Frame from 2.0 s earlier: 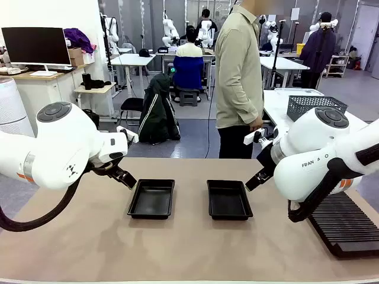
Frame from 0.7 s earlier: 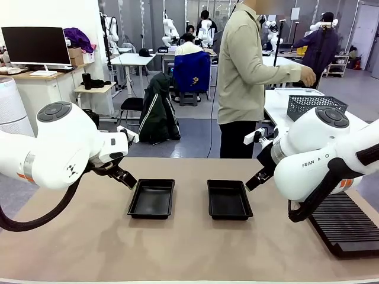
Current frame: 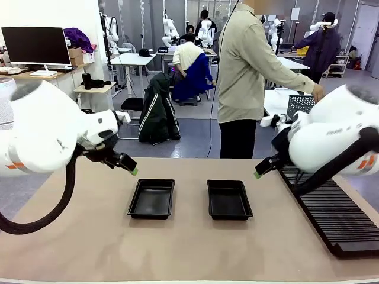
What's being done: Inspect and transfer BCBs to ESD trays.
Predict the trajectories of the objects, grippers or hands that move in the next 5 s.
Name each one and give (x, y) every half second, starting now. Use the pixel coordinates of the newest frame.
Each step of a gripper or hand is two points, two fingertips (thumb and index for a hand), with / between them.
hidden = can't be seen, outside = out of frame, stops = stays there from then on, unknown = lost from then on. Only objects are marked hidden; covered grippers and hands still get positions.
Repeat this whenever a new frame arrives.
green circuit board: hidden hidden hidden hidden (314, 88) (300, 77) (297, 75) (299, 73) (300, 72) (299, 74) (300, 77)
hand on the left: (322, 98)/(319, 104) (320, 106)/(322, 111) (319, 108)/(323, 111) (319, 106)/(324, 109) (322, 86)/(326, 83) (305, 76)/(308, 76) (297, 76)/(299, 78) (288, 80)/(289, 83) (282, 82)/(282, 86) (288, 77)/(289, 81) (296, 76)/(297, 80)
hand on the right: outside outside outside outside outside (288, 66)/(293, 64) (291, 71)/(298, 68) (292, 73)/(304, 65) (293, 74)/(307, 64) (292, 75)/(305, 67) (292, 75)/(299, 72)
robot's left gripper: (135, 173)/(115, 166) (121, 154)/(106, 160) (107, 139)/(100, 154) (88, 119)/(94, 143) (75, 118)/(85, 145) (65, 125)/(76, 151) (63, 129)/(73, 153) (63, 129)/(73, 154) (67, 134)/(75, 158) stops
robot's right gripper: (277, 168)/(258, 175) (294, 162)/(276, 157) (309, 158)/(295, 142) (323, 159)/(319, 134) (347, 155)/(353, 127) (362, 152)/(375, 123) (362, 153)/(377, 126) (363, 153)/(378, 126) (357, 156)/(370, 129) (352, 159)/(362, 133) (351, 160)/(361, 134)

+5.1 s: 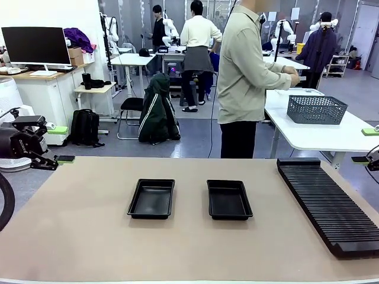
green circuit board: (300, 78) (303, 78) (306, 78) (306, 78) (305, 78) (306, 81) (311, 78) stops
hand on the left: (297, 76)/(299, 80) (303, 77)/(304, 81) (307, 77)/(307, 81) (307, 77)/(307, 81) (307, 77)/(307, 82) (309, 80)/(307, 85) (310, 75)/(310, 83) (310, 75)/(309, 81) (309, 78)/(308, 83) stops
hand on the right: (292, 75)/(298, 73) (294, 75)/(299, 74) (296, 76)/(301, 74) (296, 76)/(301, 74) (295, 76)/(301, 75) (296, 79)/(302, 78) (271, 89)/(275, 88) (288, 82)/(294, 80) (299, 78)/(307, 76) stops

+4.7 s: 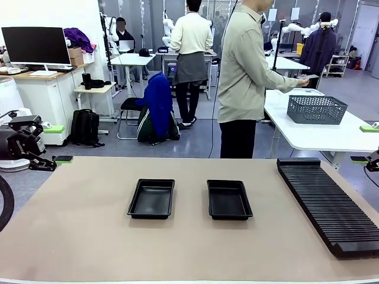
green circuit board: (310, 77) (310, 76) (282, 67) (267, 84) (267, 94) (294, 110) (312, 149) (313, 172) (314, 176) stops
hand on the left: (309, 80)/(307, 84) (308, 79)/(307, 83) (286, 71)/(288, 77) (269, 82)/(267, 91) (234, 104)/(234, 112) (209, 121)/(212, 128) (201, 127)/(206, 135) (200, 128)/(205, 137) (198, 128)/(204, 137) (188, 138)/(192, 145) (180, 146)/(179, 152)
hand on the right: (299, 78)/(306, 76) (298, 78)/(306, 75) (280, 66)/(287, 64) (269, 81)/(274, 82) (270, 89)/(275, 91) (298, 102)/(302, 104) (315, 139)/(320, 141) (317, 165)/(323, 167) (317, 164)/(324, 168) (307, 137)/(312, 142) (264, 132)/(266, 136)

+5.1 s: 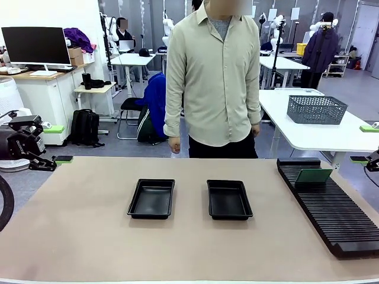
green circuit board: hidden hidden hidden hidden hidden hidden hidden hidden hidden (323, 102) (311, 82)
hand on the left: (178, 147)/(177, 153) (195, 155)/(192, 160) (214, 152)/(211, 157) (247, 139)/(244, 143) (263, 130)/(259, 134) (291, 104)/(288, 109) (319, 94)/(318, 100) (317, 107)/(320, 109) (315, 107)/(319, 108) (322, 101)/(327, 101) (316, 79)/(319, 81)
hand on the right: (253, 133)/(255, 137) (254, 127)/(254, 132) (256, 123)/(256, 128) outside outside outside outside outside outside outside outside
robot's right gripper: (350, 159)/(359, 131) (367, 148)/(373, 123) (377, 129)/outside (378, 110)/outside (368, 103)/outside (360, 101)/(378, 115) (360, 104)/(377, 118) (360, 104)/(378, 118) (356, 107)/(372, 123) (344, 123)/(357, 139) (330, 138)/(342, 154)

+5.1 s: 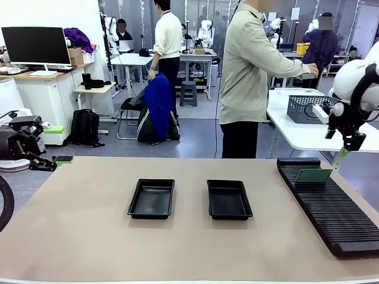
green circuit board: (314, 176) (314, 176) (314, 176) (314, 176) (314, 176) (314, 176) (314, 176) (313, 176) (313, 175) (312, 173) (317, 168)
hand on the left: (313, 74)/(317, 76) (311, 71)/(314, 75) (304, 72)/(306, 78) (287, 87)/(287, 92) (287, 87)/(287, 92) (289, 86)/(289, 91) (296, 80)/(296, 85) (303, 75)/(304, 79) (304, 76)/(305, 80) (305, 77)/(306, 81) (307, 78)/(307, 82)
hand on the right: outside outside (297, 74)/(310, 66) (297, 77)/(311, 66) (296, 78)/(311, 68) (296, 77)/(310, 68) (297, 75)/(307, 69) (297, 72)/(304, 69) (297, 74)/(303, 71) (296, 75)/(302, 73) (296, 76)/(302, 74)
robot's right gripper: (327, 140)/(339, 156) (318, 149)/(329, 165) (314, 155)/(324, 170) (310, 158)/(319, 175) (311, 161)/(320, 177) (312, 165)/(318, 178) (313, 168)/(316, 176) (314, 171)/(316, 174) (315, 173)/(315, 174) (315, 173)/(315, 173) (317, 170)/(317, 170)

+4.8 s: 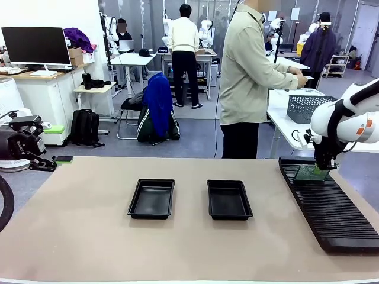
green circuit board: (312, 173) (325, 161) (338, 150) (352, 134) (361, 122) (363, 120) (354, 120) (332, 122) (310, 123) (280, 130) (245, 140)
green circuit board: (306, 78) (306, 80) (306, 82) (311, 73) (312, 74) (311, 75) (308, 75) (301, 75) (294, 74) hidden hidden
hand on the left: (306, 78)/(306, 82) (308, 79)/(307, 83) (310, 81)/(308, 85) (311, 70)/(312, 78) (311, 74)/(310, 80) (310, 77)/(309, 81) (307, 78)/(306, 82) (299, 75)/(300, 80) (292, 72)/(295, 78) (281, 84)/(283, 90) (267, 105)/(266, 110)
hand on the right: (296, 76)/(302, 74) outside outside outside (300, 77)/(307, 74) (300, 77)/(307, 74) (297, 76)/(305, 74) (292, 75)/(299, 72) (287, 74)/(294, 70) outside outside
robot's right gripper: (315, 172)/(315, 172) (325, 164)/(325, 164) (339, 148)/(340, 149) (357, 132)/(357, 132) (367, 119)/(367, 119) (368, 118)/(369, 118) (368, 118)/(368, 118) (367, 118)/(368, 118) (325, 123)/(325, 124) (274, 129)/(274, 129) (240, 140)/(240, 140)

